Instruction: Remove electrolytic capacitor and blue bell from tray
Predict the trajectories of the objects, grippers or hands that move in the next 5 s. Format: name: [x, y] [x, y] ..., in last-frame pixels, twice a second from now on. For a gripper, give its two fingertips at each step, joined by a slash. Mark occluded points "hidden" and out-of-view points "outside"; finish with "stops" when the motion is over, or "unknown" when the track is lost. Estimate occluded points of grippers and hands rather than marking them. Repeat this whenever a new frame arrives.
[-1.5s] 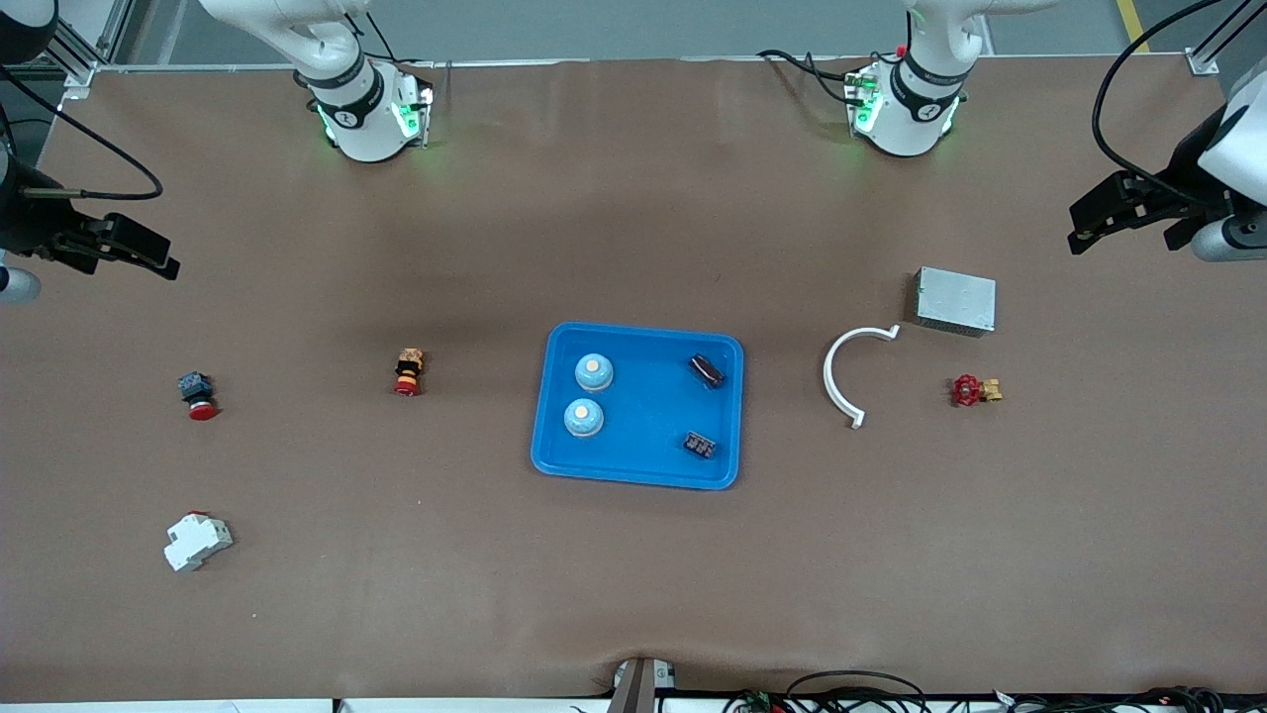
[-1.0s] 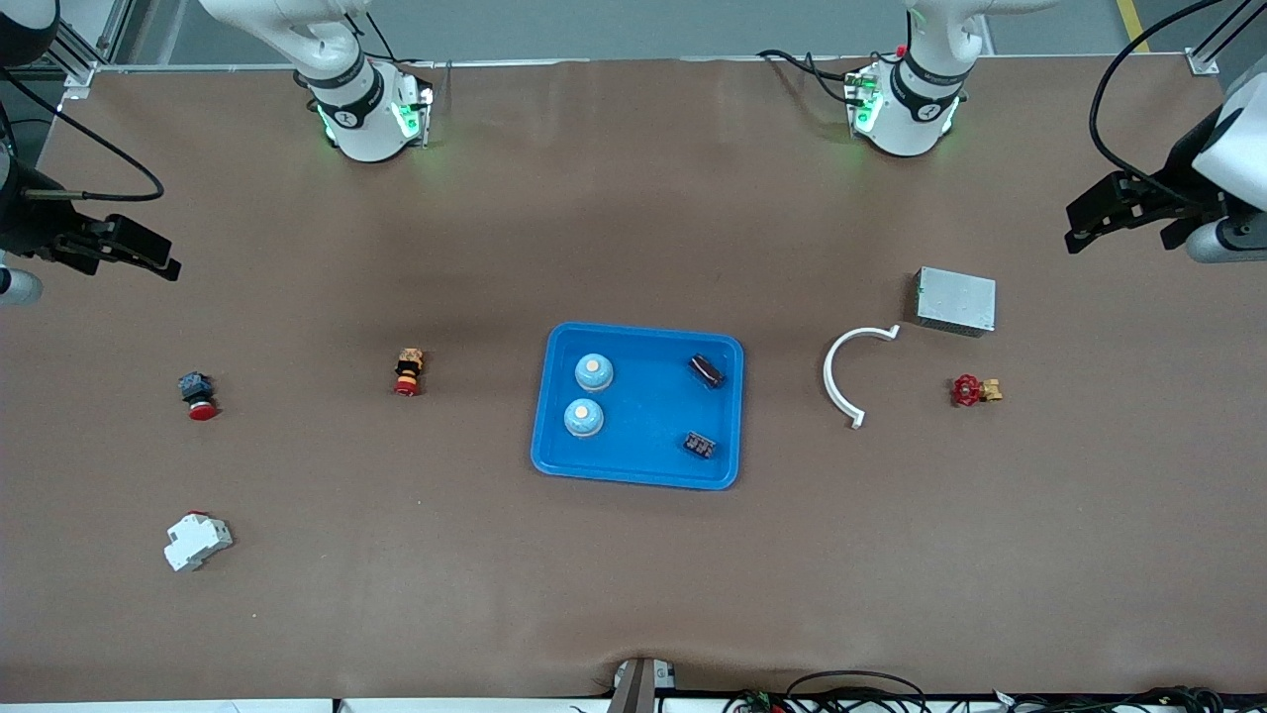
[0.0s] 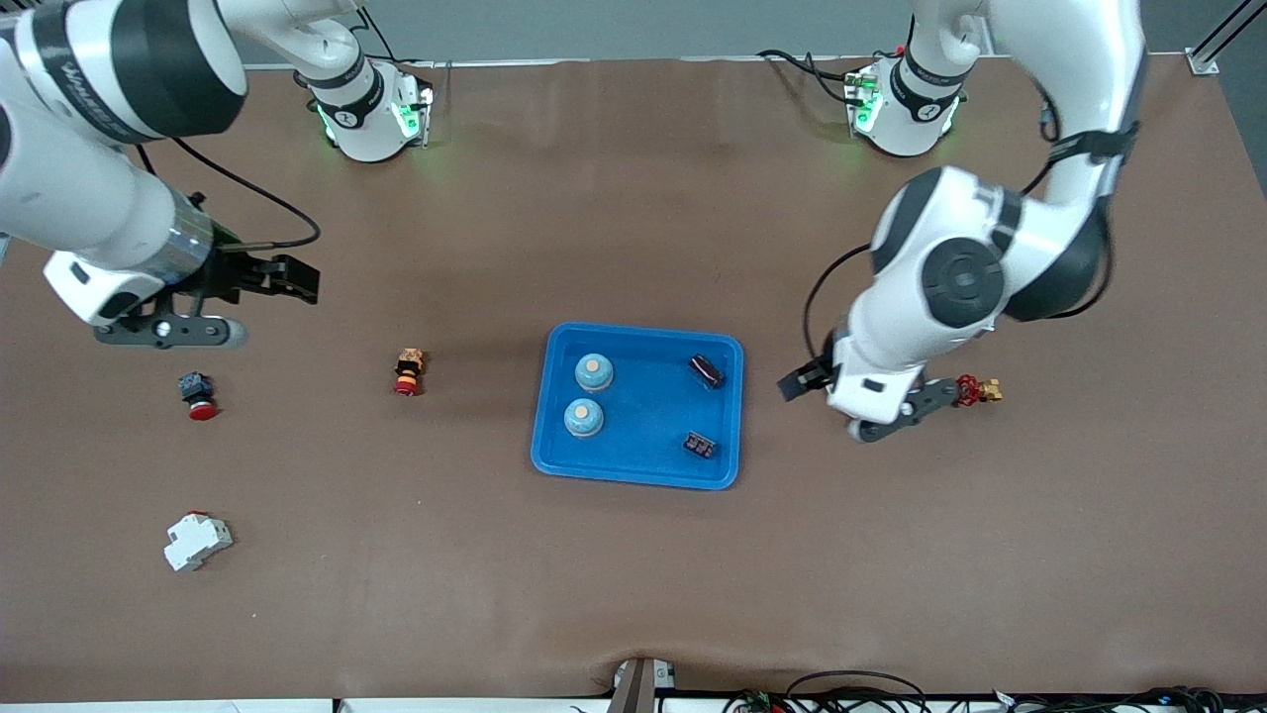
robot's left gripper: [791, 390]/[846, 362] [716, 408]/[755, 372] [699, 389]/[730, 355] [697, 383]/[723, 354] [702, 379]/[712, 367] [698, 399]/[708, 387] [741, 433]/[751, 419] [811, 446]/[821, 432] [876, 445]/[887, 431] [934, 432]/[946, 419] [904, 409]/[916, 398]
robot's right gripper: [243, 297]/[315, 296] [340, 314]/[407, 316] [411, 326]/[471, 331] [478, 354]/[534, 360] [514, 362]/[568, 366] [540, 363]/[591, 369] [553, 369]/[602, 379] [572, 359]/[621, 369] [568, 359]/[617, 367] [567, 359]/[615, 368] [578, 363]/[610, 369]

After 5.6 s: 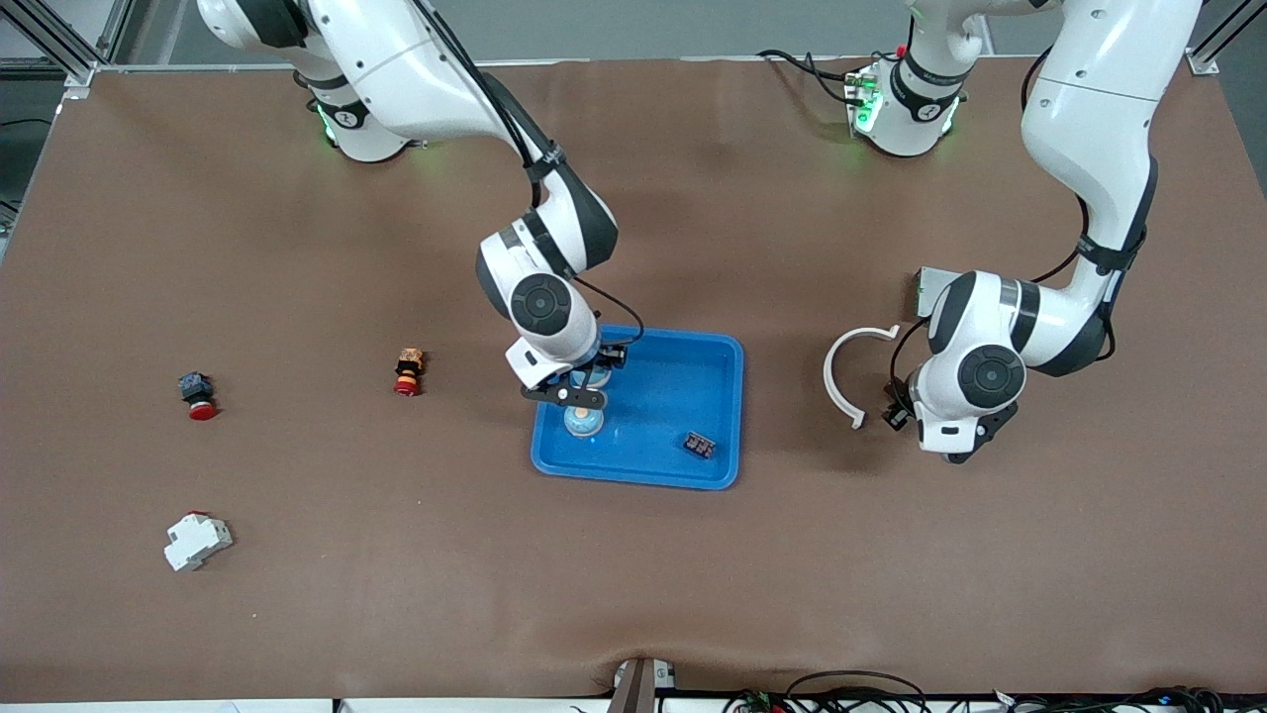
blue bell: [594, 370] [484, 362] [376, 353] [316, 364] [315, 368] [326, 376] stops
robot's left gripper: [895, 409]/[918, 386] [879, 430]/[920, 392] [782, 441]/[820, 399] [710, 467]/[733, 430] [688, 455]/[707, 423] [693, 446]/[703, 431] [695, 445]/[705, 429] [783, 430]/[794, 412] [906, 403]/[922, 388] [1009, 383]/[1029, 372] [1046, 391]/[1066, 384]
robot's right gripper: [575, 360]/[609, 364] [466, 355]/[505, 349] [351, 350]/[390, 337] [271, 367]/[308, 349] [289, 370]/[323, 354] [301, 376]/[333, 361] [308, 380]/[339, 365] [305, 382]/[337, 368] [307, 383]/[338, 368] [299, 380]/[345, 358] [316, 364]/[366, 353]

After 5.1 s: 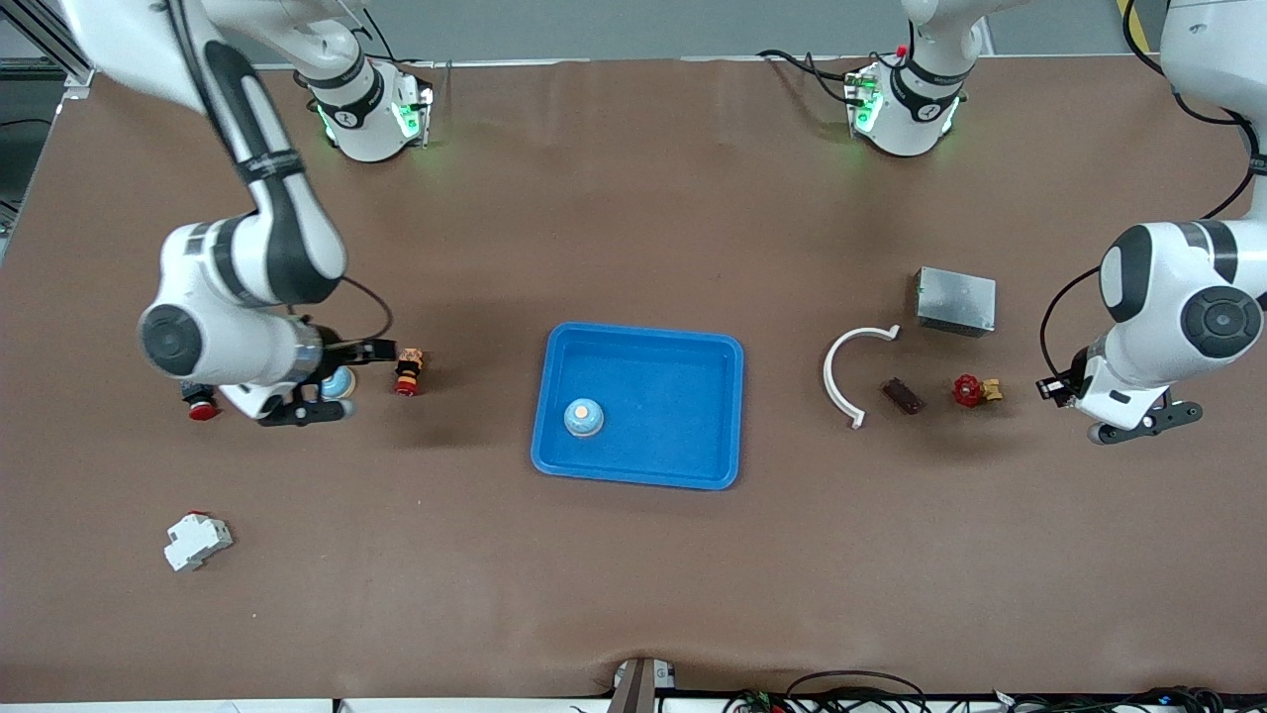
robot's left gripper: [1050, 393]/[1070, 387] [1037, 404]/[1057, 400] [1041, 403]/[1060, 399] [1030, 418]/[1082, 408] [1032, 414]/[1099, 403] [1055, 396]/[1131, 381] [1043, 373]/[1125, 361] [1094, 280]/[1188, 270] [1114, 232]/[1208, 222] stops
robot's right gripper: [340, 360]/[393, 354] [457, 338]/[512, 351] [509, 364]/[561, 383] [555, 381]/[602, 402] [554, 396]/[602, 416] [550, 410]/[600, 426] [554, 410]/[603, 424] [559, 410]/[608, 424] [566, 414]/[603, 424] stops

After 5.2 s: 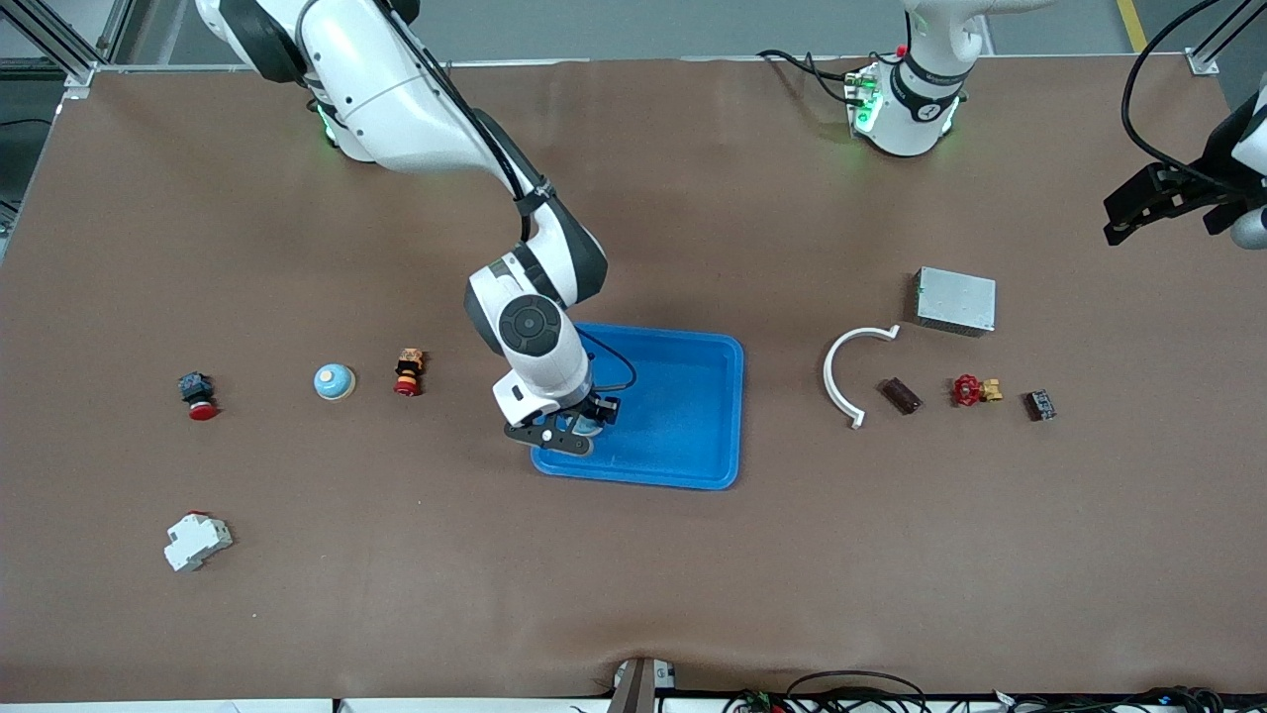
blue bell: [582, 418] [537, 416] [456, 408] [440, 396] [452, 388] [457, 385] stops
robot's left gripper: [1112, 238]/[1203, 228] [1122, 239]/[1213, 227] [1109, 240]/[1200, 231] [1070, 216]/[1158, 210] [1082, 214]/[1170, 206] [1083, 218]/[1169, 210] [1073, 245]/[1156, 238] [1078, 251]/[1160, 243] [1079, 254]/[1162, 246] [1081, 254]/[1164, 246] [1070, 252]/[1155, 245]
robot's right gripper: [568, 414]/[600, 421] [522, 413]/[559, 414] [433, 410]/[471, 404] [411, 400]/[446, 391] [433, 388]/[466, 379] [438, 383]/[470, 375] [440, 383]/[472, 374] [441, 383]/[473, 374] [441, 383]/[473, 375] [430, 382]/[479, 369] [414, 352]/[468, 341]

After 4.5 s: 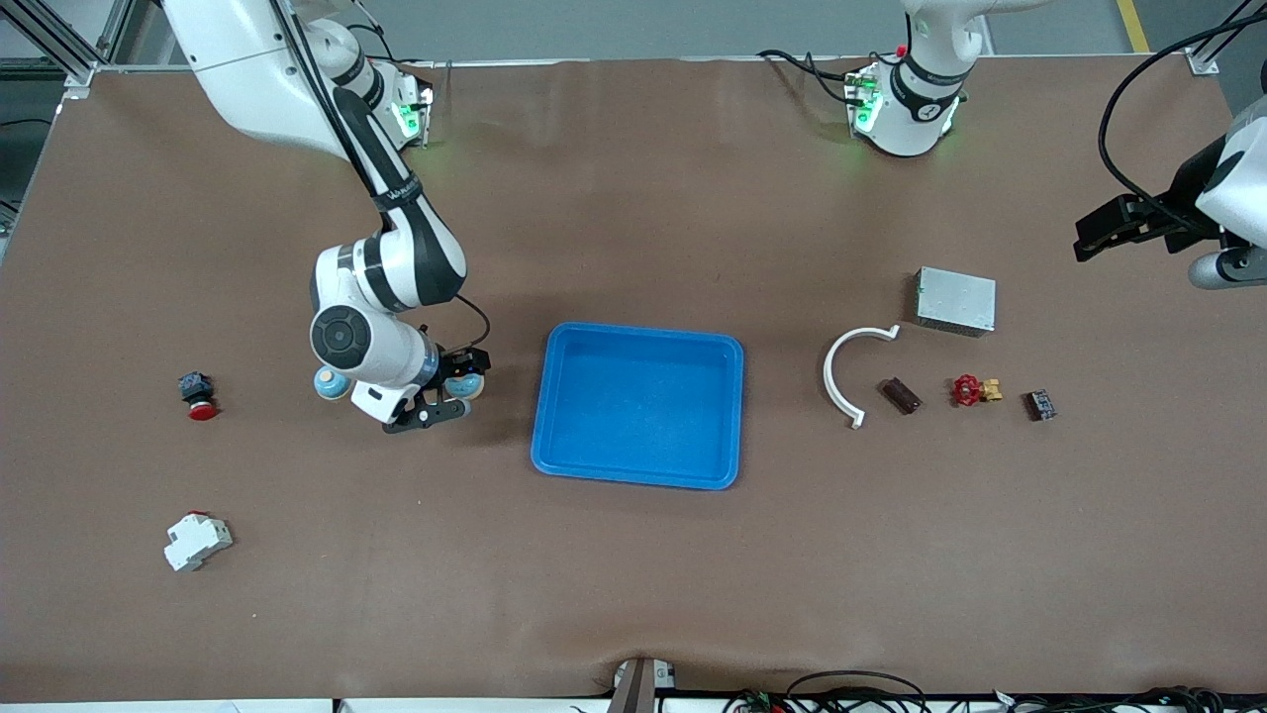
robot's left gripper: [1080, 254]/[1164, 246] [1071, 252]/[1155, 245] [1059, 249]/[1145, 245] [1070, 248]/[1155, 242] [1073, 247]/[1158, 241] [1067, 244]/[1153, 239] [1065, 244]/[1151, 238] [1061, 239]/[1148, 235] [1061, 234]/[1148, 225] [1060, 234]/[1147, 225] [1082, 237]/[1168, 225]
robot's right gripper: [430, 383]/[479, 370] [414, 355]/[468, 343] [395, 309]/[453, 298] [348, 252]/[412, 241] [266, 232]/[334, 227] [179, 243]/[249, 242] [106, 245]/[184, 249] [96, 256]/[176, 260] [82, 260]/[162, 266] [96, 261]/[175, 265] [102, 261]/[181, 265]

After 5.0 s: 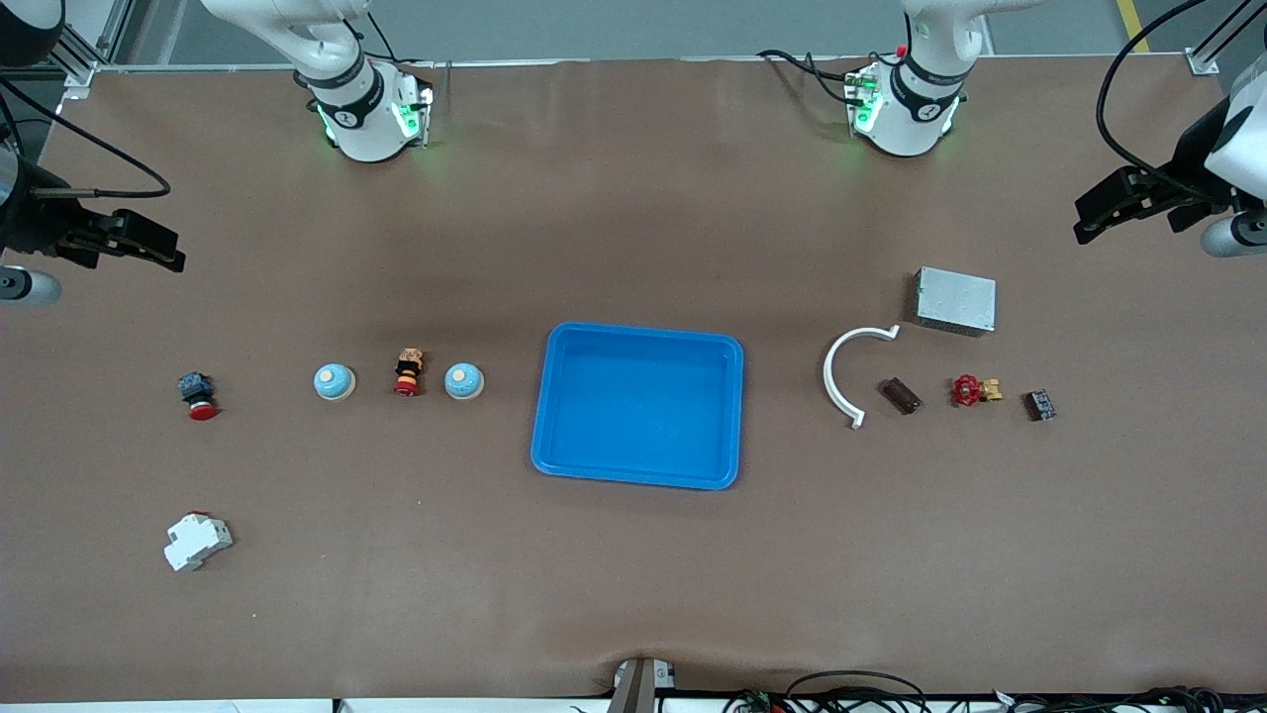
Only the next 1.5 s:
robot's left gripper: [1082, 237]/[1168, 225] [1088, 236]/[1168, 225] [1057, 232]/[1141, 224] [1061, 233]/[1145, 225]

